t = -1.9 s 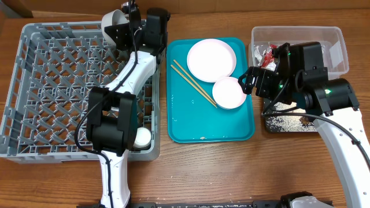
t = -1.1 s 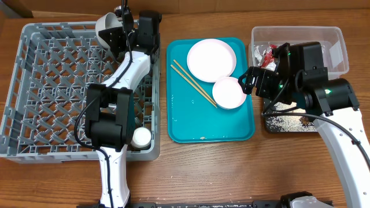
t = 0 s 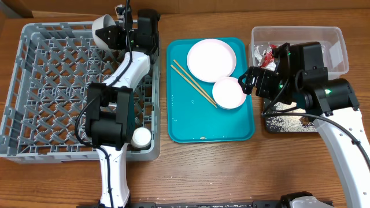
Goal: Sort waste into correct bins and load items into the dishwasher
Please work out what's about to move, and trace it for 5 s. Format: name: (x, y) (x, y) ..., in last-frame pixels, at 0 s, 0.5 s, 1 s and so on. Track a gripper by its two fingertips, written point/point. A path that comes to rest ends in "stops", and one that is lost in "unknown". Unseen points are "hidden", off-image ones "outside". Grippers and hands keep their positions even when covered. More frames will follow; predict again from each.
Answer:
white bowl: (104, 32) (105, 32) (114, 32) (124, 40) (126, 40) stops
robot's left gripper: (97, 34)/(97, 34) (98, 34)/(98, 34) (110, 32)/(113, 33) (117, 32)/(131, 37) (118, 31)/(134, 38) (119, 28)/(136, 33) (122, 31)/(138, 37) (140, 32)/(158, 40) (146, 35)/(172, 43) (158, 31)/(191, 39) (181, 50)/(206, 54)

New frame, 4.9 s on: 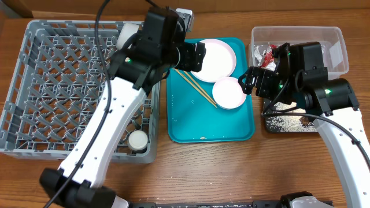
small pink bowl: (229, 93) (229, 93) (229, 93) (231, 93) (230, 92) (224, 92) (183, 72) (143, 74) (128, 74) (121, 75) (116, 76)
robot's left gripper: (177, 46)/(204, 52) (205, 70)/(225, 72) (210, 88)/(223, 86) (214, 90)/(221, 90) (214, 93)/(214, 93) (209, 94)/(209, 94) (162, 69)/(163, 69) (117, 79)/(117, 79) (105, 77)/(105, 76) (91, 77)/(91, 77) (83, 79)/(83, 79)

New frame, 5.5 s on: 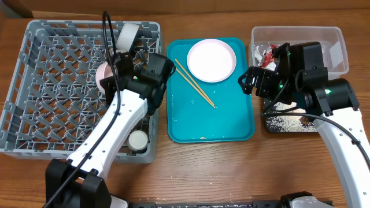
small pink bowl: (110, 77) (105, 62) (108, 62) (112, 63) (111, 67) (102, 68) (97, 68) (102, 68) (105, 70) (116, 70) (122, 72)
robot's left gripper: (101, 84)/(101, 84) (97, 68)/(97, 68) (100, 66)/(100, 66) (105, 65)/(105, 65) (105, 65)/(105, 65) (96, 65)/(96, 65) (91, 65)/(91, 65) (98, 64)/(98, 64) (103, 68)/(103, 68) (112, 64)/(117, 68) (117, 59)/(129, 67)

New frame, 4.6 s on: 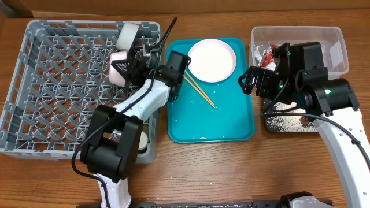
small pink bowl: (119, 69) (123, 72) (125, 73) stops
robot's left gripper: (112, 63)/(120, 68) (120, 58)/(133, 65) (129, 54)/(143, 60) (147, 47)/(168, 51) (167, 51)/(189, 50) (175, 59)/(202, 56) (192, 58)/(218, 56) (190, 61)/(209, 53) (191, 71)/(203, 65) (190, 77)/(200, 72) (191, 76)/(199, 72)

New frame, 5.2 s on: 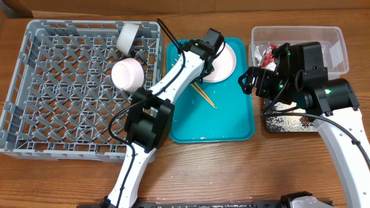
pink plate: (212, 60) (212, 60) (216, 62) (216, 65) (209, 47) hidden hidden hidden hidden (95, 39) hidden
robot's left gripper: (191, 76)/(198, 72) (192, 74)/(199, 70) (195, 73)/(196, 73) (193, 70)/(193, 70) (182, 44)/(182, 44) (130, 16)/(130, 16) (65, 5)/(65, 5) (72, 17)/(72, 18) (72, 16)/(72, 16) (80, 20)/(92, 26) (75, 32)/(104, 40)

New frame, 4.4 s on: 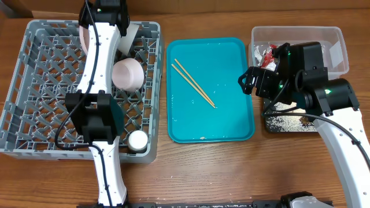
wooden chopstick: (195, 82) (195, 82) (195, 82) (195, 82) (195, 82) (195, 82) (195, 82) (195, 82) (199, 77) (185, 73) (153, 73)
robot's left gripper: (81, 21)/(86, 24) (74, 28)/(101, 38) (132, 15)/(167, 16) (196, 58)/(224, 52) (195, 71)/(216, 61) (193, 77)/(213, 67) (191, 79)/(210, 69) (192, 83)/(207, 74) (199, 78)/(199, 78) (190, 68)/(190, 68) (153, 71)/(153, 71)

